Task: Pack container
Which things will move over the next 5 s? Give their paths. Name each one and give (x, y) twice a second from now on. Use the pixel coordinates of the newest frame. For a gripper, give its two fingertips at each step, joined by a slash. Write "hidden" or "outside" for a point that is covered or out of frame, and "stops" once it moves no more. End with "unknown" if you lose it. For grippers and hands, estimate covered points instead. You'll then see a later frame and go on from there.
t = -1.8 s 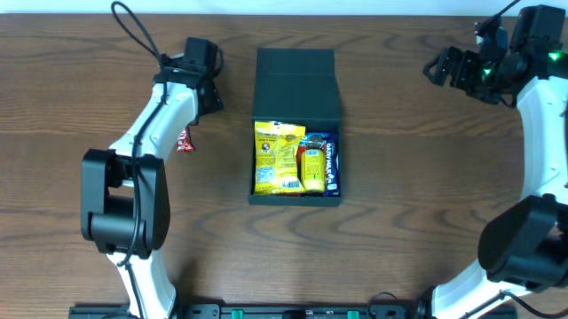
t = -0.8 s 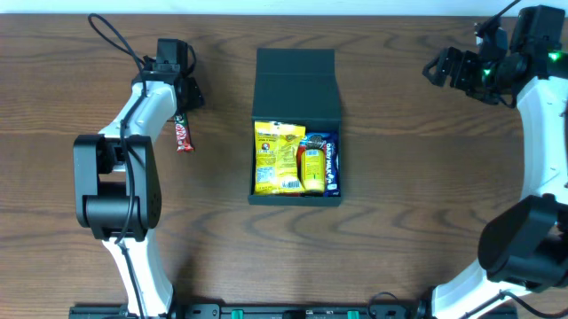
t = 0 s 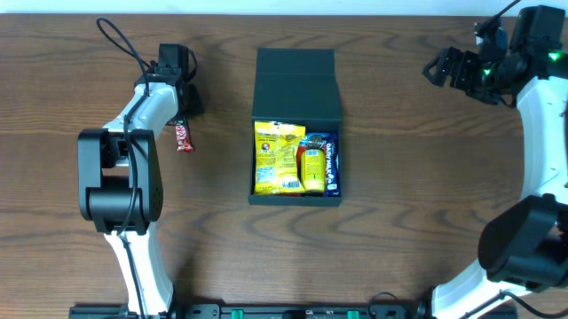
red KitKat bar: (182, 128) (186, 125) (189, 119) (268, 149) (314, 168) stops
robot's left gripper: (168, 112)/(191, 106) (176, 111)/(183, 109) (183, 97)/(190, 95) (298, 113)/(305, 114) (317, 141)/(324, 140) (306, 136)/(340, 134) (246, 81)/(247, 81) (214, 97)/(215, 97) (243, 98)/(243, 98) (254, 94)/(255, 93) (255, 92)/(255, 92)
robot's right gripper: (424, 70)/(460, 84) (424, 70)/(460, 84) (424, 70)/(460, 84) (435, 69)/(471, 85) (438, 70)/(473, 86) (438, 70)/(473, 86) (452, 84)/(452, 84) (382, 106)/(382, 106) (358, 111)/(358, 111) (341, 102)/(341, 102) (333, 96)/(333, 96)

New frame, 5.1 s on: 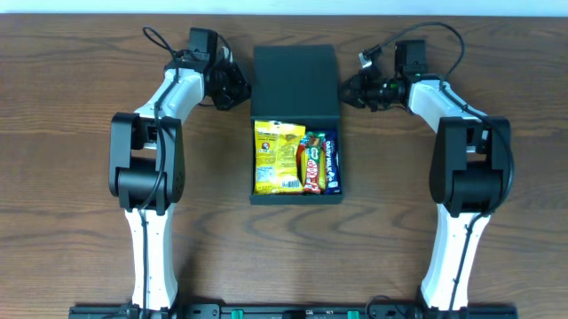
dark green box with hinged lid: (296, 125) (296, 114) (297, 122) (299, 143) (297, 156) stops
robot's left gripper: (255, 92)/(255, 91) (257, 64)/(257, 64) (252, 37)/(253, 37) (254, 73)/(255, 73) (254, 100)/(255, 100) (227, 131)/(228, 132) (211, 159)/(246, 167) (204, 161)/(243, 163) (185, 164)/(228, 165) (154, 194)/(200, 201) (157, 207)/(201, 213)
robot's right gripper: (331, 91)/(331, 91) (339, 78)/(339, 78) (349, 44)/(349, 44) (349, 84)/(349, 84) (352, 103)/(352, 103) (375, 143)/(375, 143) (353, 194)/(387, 185) (351, 198)/(389, 193) stops

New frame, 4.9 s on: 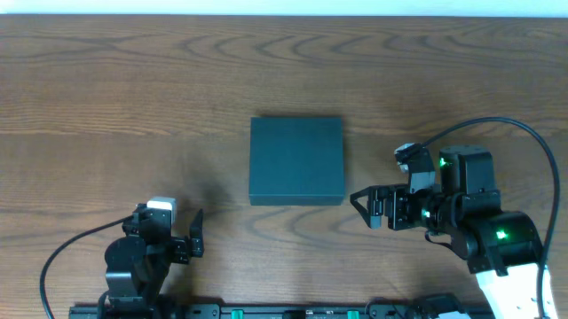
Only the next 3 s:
robot's right gripper: (352, 198)/(390, 194) (352, 198)/(390, 193) (352, 198)/(390, 193) (359, 190)/(400, 184) (368, 216)/(409, 209) stops

